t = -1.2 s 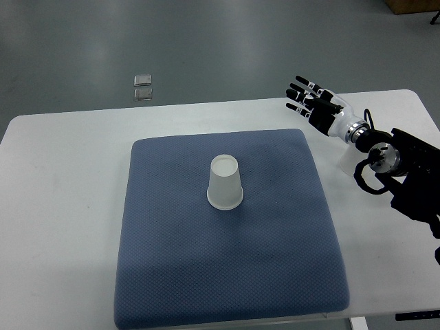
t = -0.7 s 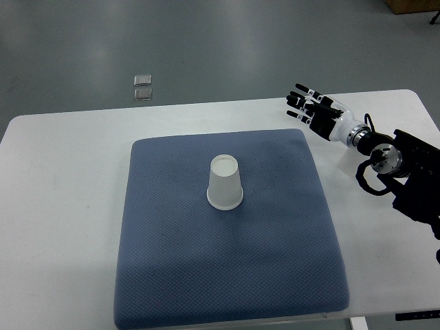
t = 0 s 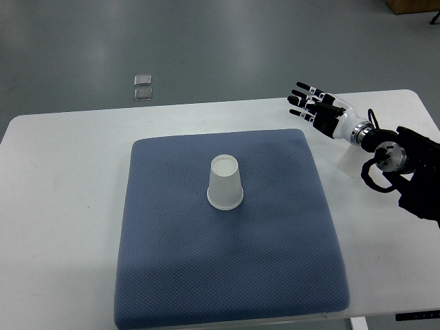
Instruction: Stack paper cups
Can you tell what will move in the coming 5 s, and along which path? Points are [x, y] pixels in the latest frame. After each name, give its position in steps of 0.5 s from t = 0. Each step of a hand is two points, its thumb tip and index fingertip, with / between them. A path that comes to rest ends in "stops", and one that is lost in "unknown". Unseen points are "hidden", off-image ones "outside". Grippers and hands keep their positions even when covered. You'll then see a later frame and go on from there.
white paper cup: [360, 153] [360, 153] [360, 153] [357, 150] [356, 148] [356, 147] [357, 147] [356, 146] [354, 139] [342, 121] [276, 114]
black and white robot hand: [289, 100]/[297, 83] [307, 105]/[309, 72] [354, 130]/[335, 89] [369, 140]/[350, 106] [375, 149]/[355, 115] [371, 155]/[349, 118] [366, 155]/[346, 122] [367, 150]/[351, 126] [365, 142]/[350, 120] [355, 123]/[336, 101] [294, 113]/[265, 92]

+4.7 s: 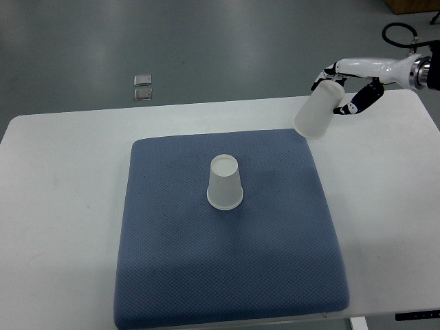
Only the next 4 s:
white paper cup: [318, 110] [245, 116] [232, 141] [226, 148] [222, 158] [225, 181] stops
black and white robot hand: [334, 111]/[311, 89] [265, 114]/[232, 94] [250, 138]/[216, 122] [243, 144]/[209, 129] [238, 152]/[204, 138] [243, 159]/[193, 130] [246, 135]/[210, 93] [259, 89]/[260, 64] [265, 88]/[276, 70]

